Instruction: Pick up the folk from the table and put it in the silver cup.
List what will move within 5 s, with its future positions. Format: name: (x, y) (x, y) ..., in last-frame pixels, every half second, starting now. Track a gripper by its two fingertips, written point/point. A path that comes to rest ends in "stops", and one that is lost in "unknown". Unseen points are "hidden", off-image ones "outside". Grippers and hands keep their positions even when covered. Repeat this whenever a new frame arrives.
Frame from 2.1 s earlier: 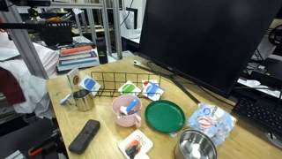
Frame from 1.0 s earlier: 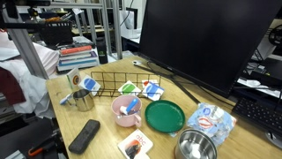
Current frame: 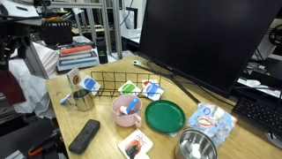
gripper: (6, 69)/(21, 58) (10, 75)/(25, 64) (18, 92)/(33, 81) (23, 96)/(38, 85) (29, 100)/(42, 89) (39, 105)/(51, 94) (48, 106)/(59, 96) (54, 105)/(65, 95) (53, 109)/(65, 100) (53, 110)/(65, 100) (57, 107)/(65, 102)

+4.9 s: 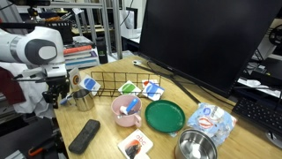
fork with blue and white handle: (69, 97) (69, 97) (67, 91) (64, 75) (66, 65) (69, 63) (71, 62) hidden hidden hidden hidden
gripper: (57, 108)/(65, 102) (61, 105)/(64, 102) (59, 100)/(63, 97) (55, 79)/(59, 76) (60, 68)/(64, 65) (58, 68)/(62, 64) (59, 68)/(63, 65) (67, 70)/(72, 67) (73, 74)/(78, 72) (71, 72)/(76, 71) (67, 65)/(72, 64)

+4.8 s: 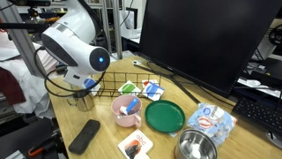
gripper: (66, 67)/(72, 65) (69, 65)/(75, 64) (72, 63)/(78, 63) (74, 65)/(80, 65) (76, 67)/(82, 66) (78, 69)/(84, 69) (78, 72)/(84, 72) (79, 74)/(85, 74) (80, 73)/(86, 73) (80, 74)/(86, 75) (81, 75)/(87, 76)

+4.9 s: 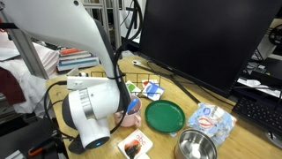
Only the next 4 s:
gripper: (81, 75)/(86, 75) (80, 76)/(88, 76) (75, 77)/(93, 77) (74, 75)/(93, 75) (71, 83)/(90, 81) (72, 86)/(90, 81) (75, 84)/(93, 76) (83, 93)/(101, 84) (85, 100)/(104, 91)

